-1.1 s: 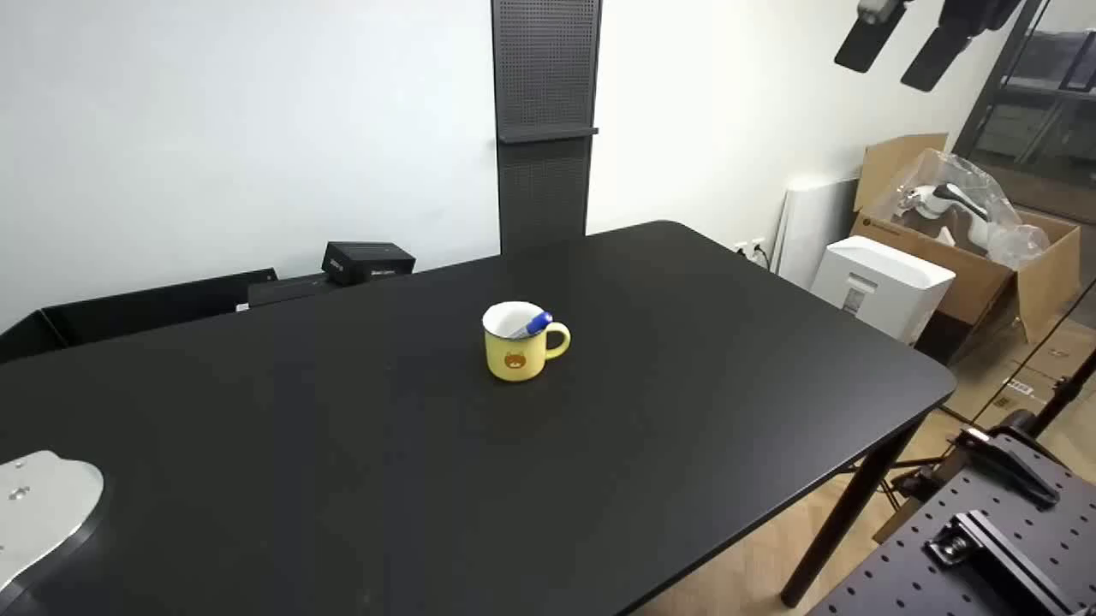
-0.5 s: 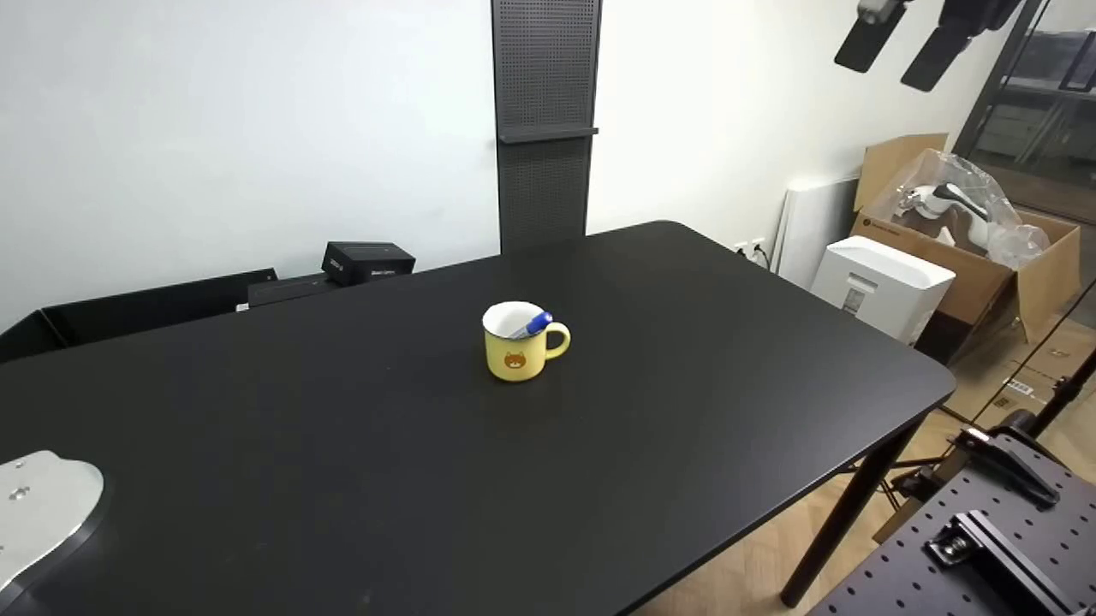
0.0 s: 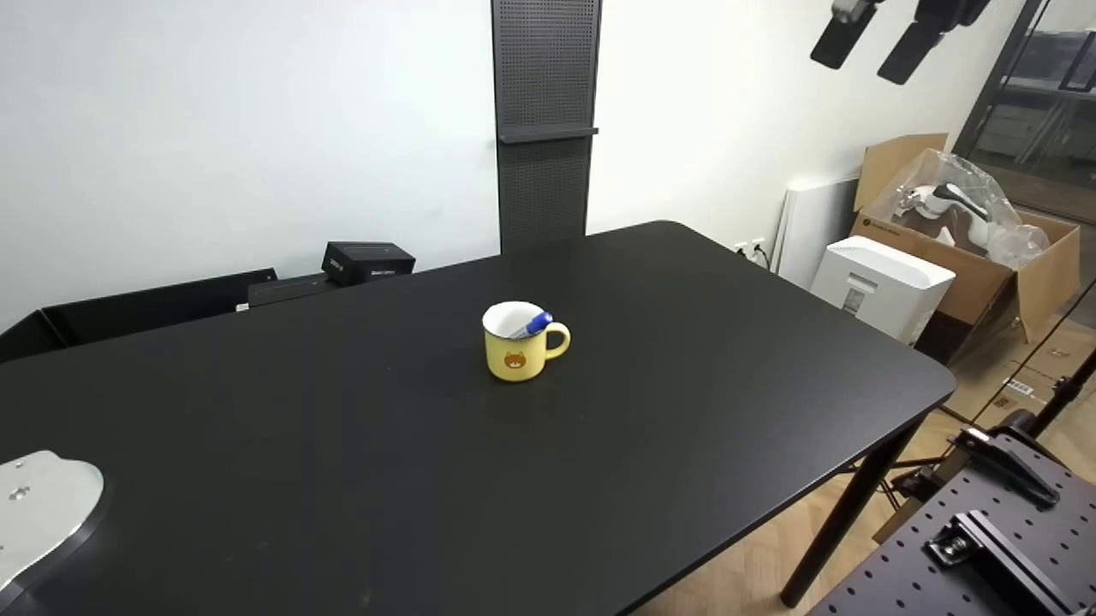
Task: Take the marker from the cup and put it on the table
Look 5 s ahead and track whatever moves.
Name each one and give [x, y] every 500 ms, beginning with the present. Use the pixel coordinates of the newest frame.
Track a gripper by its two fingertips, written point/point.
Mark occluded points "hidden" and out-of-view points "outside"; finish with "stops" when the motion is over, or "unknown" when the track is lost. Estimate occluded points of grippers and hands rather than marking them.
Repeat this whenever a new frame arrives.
marker with blue cap: [524, 334] [524, 334] [524, 334] [524, 334] [524, 334] [524, 334] [524, 334] [524, 333] [529, 327] [533, 321] [535, 300]
black robot gripper: [824, 63]/[890, 79] [711, 140]/[775, 128] [627, 214]/[685, 185] [616, 224]/[672, 195] [605, 275]/[651, 240] [577, 294]/[616, 262] [549, 313]/[581, 285] [523, 330]/[548, 306] [531, 321]/[550, 304] [540, 313]/[552, 301] [545, 289]/[552, 282]

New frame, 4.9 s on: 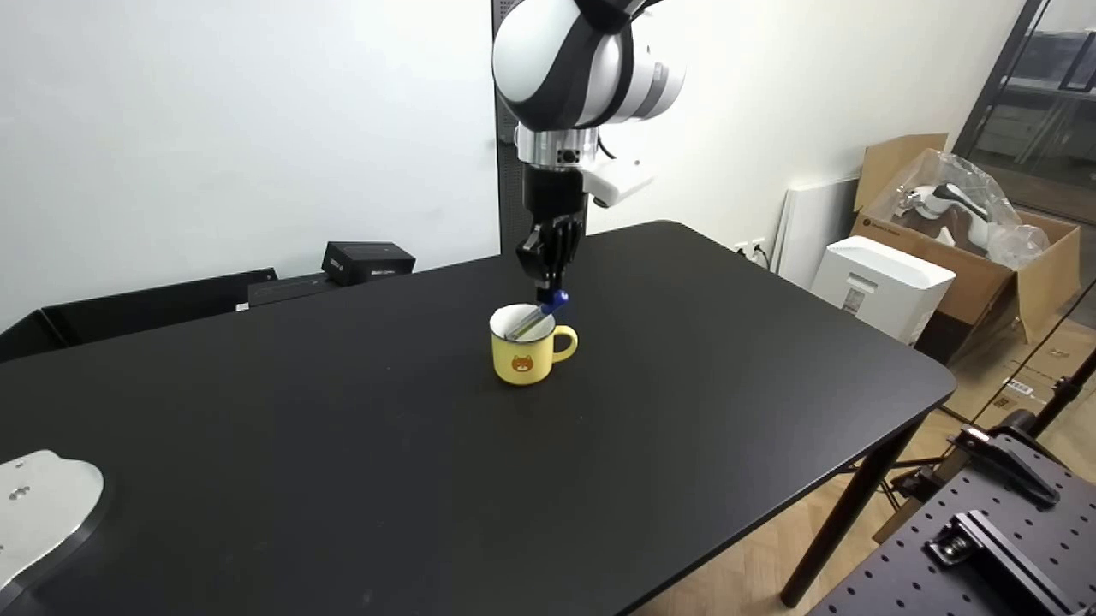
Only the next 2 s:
marker with blue cap: [536, 317] [533, 256] [560, 237] [583, 263] [592, 293]
black robot gripper: [546, 306]/[553, 299] [543, 242]/[550, 235] [573, 229]/[580, 222] [596, 253]/[604, 246] [605, 282]/[613, 275]

